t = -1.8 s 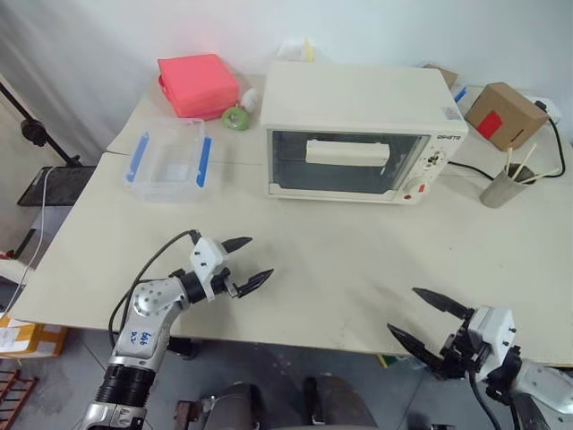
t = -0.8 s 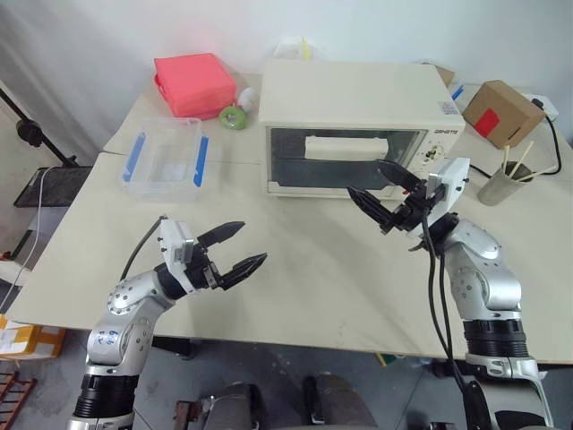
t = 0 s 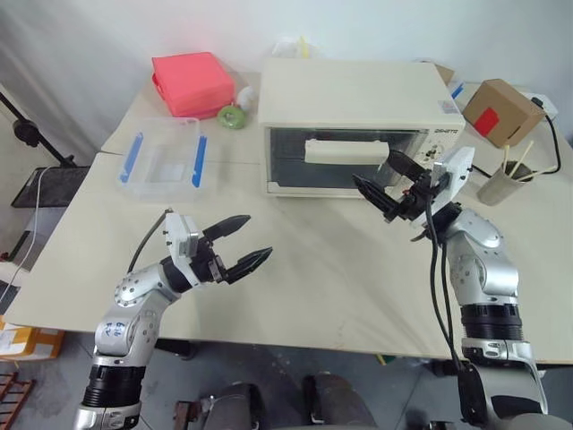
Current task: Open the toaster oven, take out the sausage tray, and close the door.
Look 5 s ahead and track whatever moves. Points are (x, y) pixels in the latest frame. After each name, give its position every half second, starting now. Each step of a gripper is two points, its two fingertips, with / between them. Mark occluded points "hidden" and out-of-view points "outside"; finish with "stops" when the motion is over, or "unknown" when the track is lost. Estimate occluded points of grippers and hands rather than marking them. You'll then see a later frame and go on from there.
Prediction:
glass oven door with white handle: (338, 160) (340, 160) (341, 161) (344, 173) (347, 187) (346, 196) (338, 214) (333, 227) (331, 226) (327, 225) (322, 223)
metal baking tray: hidden hidden hidden (330, 142) (334, 143) (333, 143) (329, 143) (328, 143) (327, 143) (323, 142) (318, 140)
shorter red sausage: hidden hidden hidden (329, 137) (333, 138) (333, 138) (329, 137) (327, 137) (326, 137) (322, 136) (318, 135)
longer red sausage: hidden hidden hidden (356, 150) (360, 150) (359, 150) (355, 150) (354, 150) (353, 149) (349, 148) (345, 147)
left gripper: (252, 216)/(273, 248) (224, 172)/(245, 193) (241, 200)/(258, 224) (234, 194)/(254, 216) (250, 155)/(266, 170) (280, 160)/(285, 166) (291, 198)/(293, 202) (284, 217)/(293, 232) (253, 210)/(275, 237) (247, 202)/(273, 230) (261, 159)/(285, 186)
right gripper: (384, 152)/(352, 175) (370, 195)/(349, 231) (381, 167)/(355, 198) (375, 185)/(350, 218) (374, 197)/(346, 235) (374, 203)/(346, 243) (440, 214)/(402, 247) (444, 193)/(402, 226) (355, 149)/(337, 172) (320, 147)/(317, 156) (311, 153)/(311, 158)

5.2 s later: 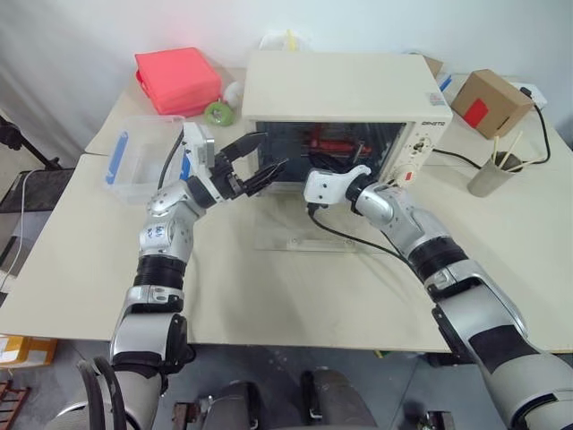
glass oven door with white handle: (320, 221) (324, 221) (329, 221) stops
metal baking tray: (316, 140) (323, 167) (329, 196) (334, 207) (335, 208) (332, 204) (333, 193) (332, 208) (311, 205) (295, 219) (296, 215)
shorter red sausage: (316, 134) (323, 161) (330, 190) (337, 204) (339, 205) (336, 201) (348, 199) (355, 215) (337, 210) (324, 218) (324, 214)
longer red sausage: (343, 147) (349, 171) (356, 195) (356, 209) (358, 209) (355, 203) (369, 204) (376, 222) (359, 214) (343, 221) (344, 218)
left gripper: (268, 133)/(289, 159) (265, 148)/(284, 173) (263, 167)/(278, 190) (255, 179)/(269, 201) (259, 181)/(274, 206) (262, 181)/(277, 207) (254, 184)/(269, 208) (244, 197)/(256, 207) (263, 201)/(257, 225) (269, 208)/(262, 219) (272, 219)/(268, 226)
right gripper: (308, 152)/(309, 158) (316, 185)/(317, 190) (326, 219)/(327, 224) (336, 228)/(334, 237) (351, 219)/(345, 238) (359, 205)/(351, 228) (349, 217)/(350, 222) (352, 229)/(353, 234) (336, 226)/(338, 231) (322, 235)/(325, 239) (322, 230)/(324, 240)

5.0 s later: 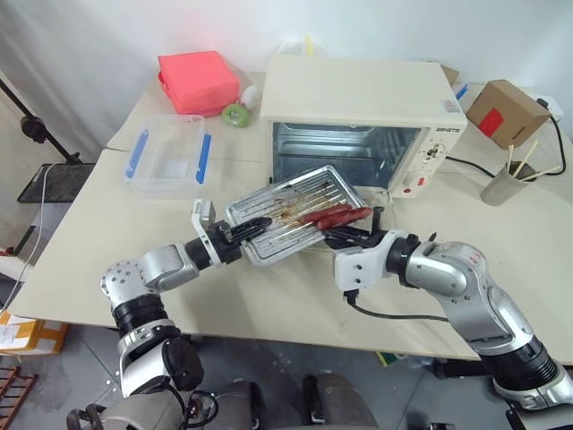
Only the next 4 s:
glass oven door with white handle: (333, 223) (333, 224) (329, 227) (338, 198) (347, 169) (359, 164) (371, 166) (364, 166) (339, 162)
metal baking tray: (296, 215) (263, 225) (218, 239) (212, 242) (205, 245) (260, 246) (326, 247) (342, 265) (325, 265)
shorter red sausage: (324, 214) (288, 222) (230, 236) (224, 239) (219, 242) (269, 248) (329, 255) (351, 273) (341, 271)
longer red sausage: (344, 218) (305, 228) (247, 240) (241, 242) (236, 243) (284, 254) (341, 266) (361, 285) (353, 283)
left gripper: (272, 219)/(268, 226) (231, 228)/(227, 235) (192, 246)/(189, 254) (187, 251)/(185, 258) (183, 255)/(181, 262) (234, 250)/(230, 257) (295, 242)/(291, 247) (312, 252)/(308, 256) (273, 266)/(267, 270)
right gripper: (322, 230)/(324, 240) (368, 238)/(363, 256) (424, 262)/(425, 264) (422, 222)/(421, 227) (420, 183)/(416, 190) (435, 228)/(421, 253) (457, 276)/(435, 316) (465, 281)/(440, 320) (462, 277)/(436, 316)

